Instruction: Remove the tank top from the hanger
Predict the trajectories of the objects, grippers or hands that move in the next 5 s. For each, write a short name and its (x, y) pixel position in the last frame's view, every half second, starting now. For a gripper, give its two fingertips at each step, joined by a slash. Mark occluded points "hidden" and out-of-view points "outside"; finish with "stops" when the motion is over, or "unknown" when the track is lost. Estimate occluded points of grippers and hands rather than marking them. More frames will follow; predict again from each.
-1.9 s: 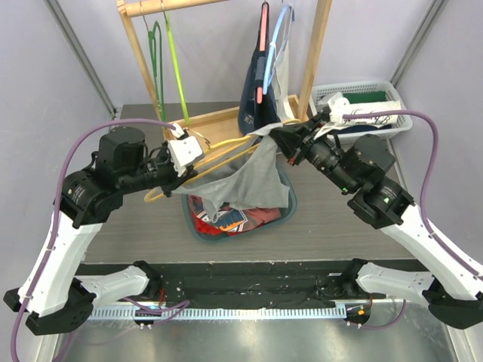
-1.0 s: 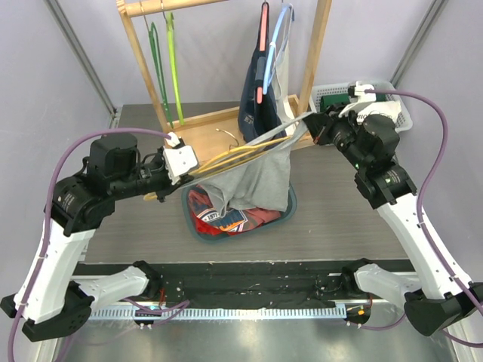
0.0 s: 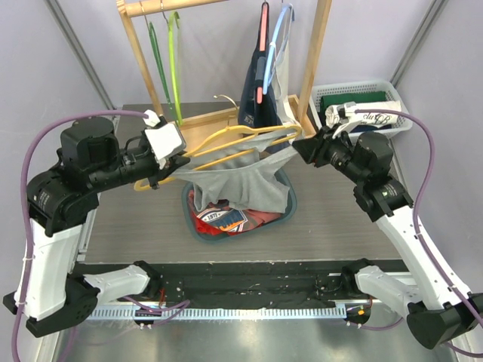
grey tank top: (240, 175) (246, 169) (248, 169) (244, 171) (242, 171) (243, 175) (239, 191) (238, 199) stops
yellow hanger: (222, 149) (234, 140) (235, 142) (228, 146) (226, 146) (229, 147) (237, 149) (244, 178) (250, 187) (254, 177) (254, 172)
robot's left gripper: (189, 155)/(190, 158) (205, 144)/(207, 146) (196, 154)/(197, 156) (192, 157)/(193, 160) (191, 157)/(192, 159) (190, 158)/(191, 160) (197, 157)/(198, 159) (210, 183)/(210, 186) (214, 185)/(214, 188) (220, 173)/(220, 176) (219, 173)/(219, 175)
robot's right gripper: (295, 143)/(301, 141) (303, 147)/(305, 146) (307, 146)/(320, 142) (292, 149)/(301, 142) (295, 139)/(295, 139) (312, 129)/(312, 129) (313, 144)/(322, 139) (313, 172)/(322, 149) (297, 182)/(299, 164) (282, 184)/(283, 173) (282, 178)/(283, 174)

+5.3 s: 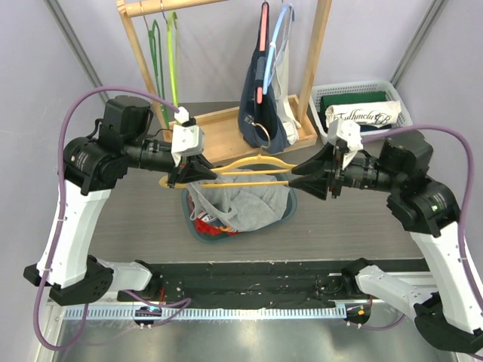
grey tank top: (240, 201) (239, 201) (239, 201) (239, 194) (239, 186) (239, 183) (238, 176) (234, 173) (236, 185) (241, 200) (241, 201)
yellow hanger: (254, 173) (250, 180) (253, 186) (261, 174) (271, 157) (277, 153) (280, 157) (298, 172) (294, 159) (275, 128) (289, 123)
robot's left gripper: (218, 174)/(217, 177) (213, 184)/(213, 186) (215, 182)/(215, 184) (208, 131)/(219, 168) (190, 150)/(211, 175) (210, 139)/(227, 156) (215, 142)/(216, 142) (191, 117)/(191, 118) (214, 150)/(215, 150) (219, 195)/(221, 198) (204, 212)/(209, 223)
robot's right gripper: (290, 181)/(292, 169) (288, 180)/(293, 156) (286, 182)/(286, 182) (293, 169)/(293, 168) (300, 153)/(300, 153) (301, 158)/(301, 158) (307, 161)/(307, 160) (315, 181)/(315, 181) (340, 164)/(340, 163) (290, 127)/(290, 127) (303, 122)/(303, 121)

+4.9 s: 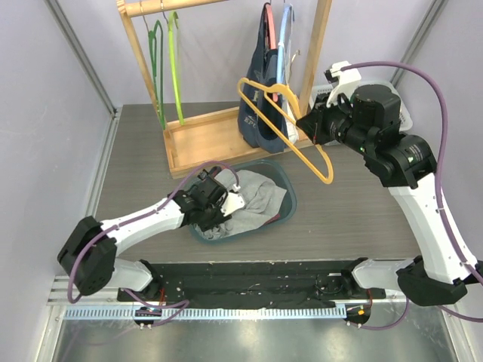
yellow hanger: (286, 123) (284, 118) (255, 107) (233, 89) (218, 70) (211, 57) (210, 48) (206, 50) (197, 58) (199, 57) (206, 47)
lime green hanger: (174, 65) (174, 65) (174, 65) (174, 65) (174, 65) (177, 64) (183, 61) stops
robot's left gripper: (205, 212)/(210, 223) (198, 186)/(213, 208) (184, 160)/(206, 186) (173, 164)/(193, 194) (168, 165)/(188, 195) stops
robot's right gripper: (301, 121)/(301, 121) (316, 113)/(316, 113) (264, 104)/(265, 104) (233, 91)/(233, 91) (227, 70)/(228, 70) (215, 63)/(216, 63) (223, 51)/(223, 51) (214, 55)/(215, 54) (203, 65)/(203, 65) (211, 61)/(211, 61) (213, 56)/(214, 55)

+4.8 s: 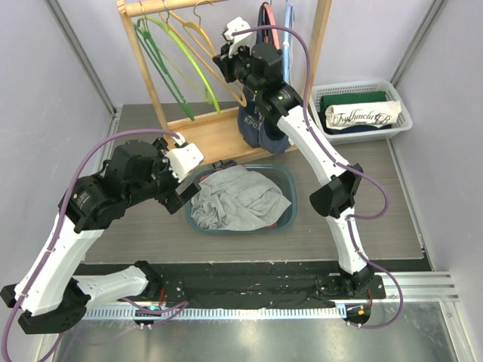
yellow hanger: (205, 50) (208, 39) (215, 98) (237, 124) (242, 148) (236, 162) (234, 169) (234, 170) (241, 171) (243, 162) (237, 149)
dark green hanger: (162, 69) (164, 70) (163, 71) (156, 64) (154, 64) (161, 66) (159, 67) (154, 63) stops
lime green hanger: (182, 60) (183, 60) (176, 61) (159, 58) (166, 61) (179, 58) (171, 62) (163, 63) (160, 62) (163, 62) (166, 64)
robot's left gripper: (168, 165)/(189, 193) (168, 165)/(189, 193) (169, 163)/(190, 191) (161, 129)/(191, 155) (180, 107)/(210, 136) (194, 114)/(220, 145) (199, 119)/(221, 147) (205, 127)/(216, 141) (204, 130)/(214, 142) (200, 136)/(207, 142) (173, 116)/(205, 128)
robot's right gripper: (214, 58)/(214, 58) (218, 43)/(218, 43) (224, 85)/(224, 85) (251, 128)/(251, 128) (254, 150)/(254, 150) (248, 168)/(248, 167) (250, 174)/(250, 174) (250, 178)/(250, 178) (248, 180)/(248, 179) (249, 177)/(250, 177) (250, 169)/(250, 169)

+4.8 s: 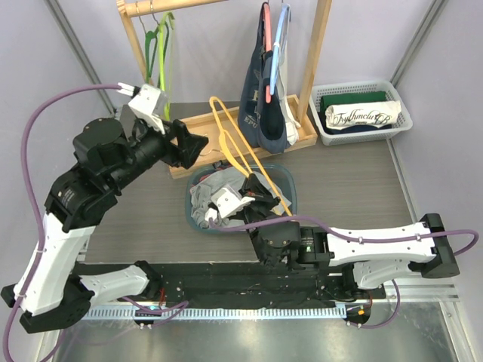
yellow hanger: (244, 156) (221, 133) (218, 110) (212, 84) (210, 60) (216, 43) (215, 44) (212, 49) (210, 50) (196, 59) (190, 59)
dark green hanger: (154, 63) (155, 66) (160, 70) (155, 69) (150, 68) (150, 67) (153, 66) (152, 68) (153, 68) (156, 74) (157, 81)
lime green hanger: (165, 63) (168, 65) (171, 64) (166, 65) (162, 65) (162, 64) (163, 64) (165, 64) (166, 66) (170, 72) (173, 74)
light blue hanger: (279, 48) (279, 48) (279, 48) (279, 48) (279, 48) (279, 48) (279, 48) (279, 48) (279, 48) (274, 46) (270, 44)
robot's left gripper: (185, 127)/(207, 137) (146, 77)/(183, 89) (140, 82)/(172, 119) (142, 104)/(175, 142) (147, 127)/(178, 162) (141, 134)/(174, 167) (140, 131)/(173, 164) stops
robot's right gripper: (250, 174)/(251, 174) (239, 153)/(239, 153) (233, 113)/(234, 113) (224, 66)/(224, 66) (218, 61)/(218, 61) (231, 40)/(231, 40) (224, 47)/(224, 47) (223, 51)/(223, 51) (221, 56)/(221, 56) (202, 64)/(202, 64) (188, 86)/(208, 74)

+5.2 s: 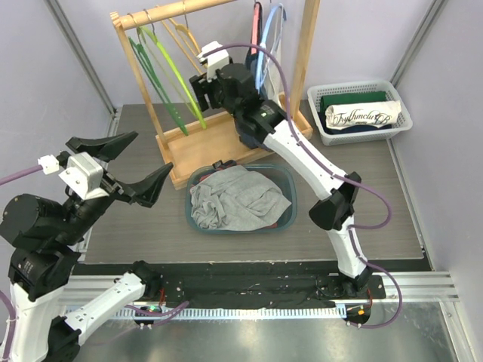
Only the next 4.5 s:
yellow hanger: (189, 57) (192, 61) (199, 67) (202, 71) (195, 68) (214, 66) (202, 56) (210, 58) (210, 63) (203, 62)
wooden clothes rack: (220, 90) (220, 90) (220, 90) (220, 90) (220, 90) (233, 86) stops
dark green hanger: (157, 83) (159, 82) (157, 81) (153, 81) (155, 80) (164, 66) (156, 63) stops
lime green hanger: (174, 74) (173, 72) (170, 71) (169, 71) (172, 72) (179, 61) (169, 62) (168, 62) (171, 63) (165, 61)
light blue hanger: (269, 44) (279, 46) (287, 47) (289, 47) (290, 47) (294, 51) (294, 51) (297, 50) stops
robot's left gripper: (140, 131)/(174, 160) (152, 137)/(184, 158) (173, 148)/(201, 168) (178, 149)/(204, 172) (177, 148)/(203, 171) (178, 150)/(202, 173) (172, 148)/(198, 171) (171, 149)/(196, 173) (168, 153)/(194, 176) (168, 154)/(193, 177)
robot's right gripper: (198, 91)/(219, 79) (242, 55)/(269, 46) (250, 54)/(276, 45) (259, 51)/(286, 43) (263, 52)/(286, 46) (261, 64)/(288, 56) (259, 60)/(285, 55) (267, 82)/(291, 79) (268, 87)/(272, 85) (274, 72)/(278, 71)

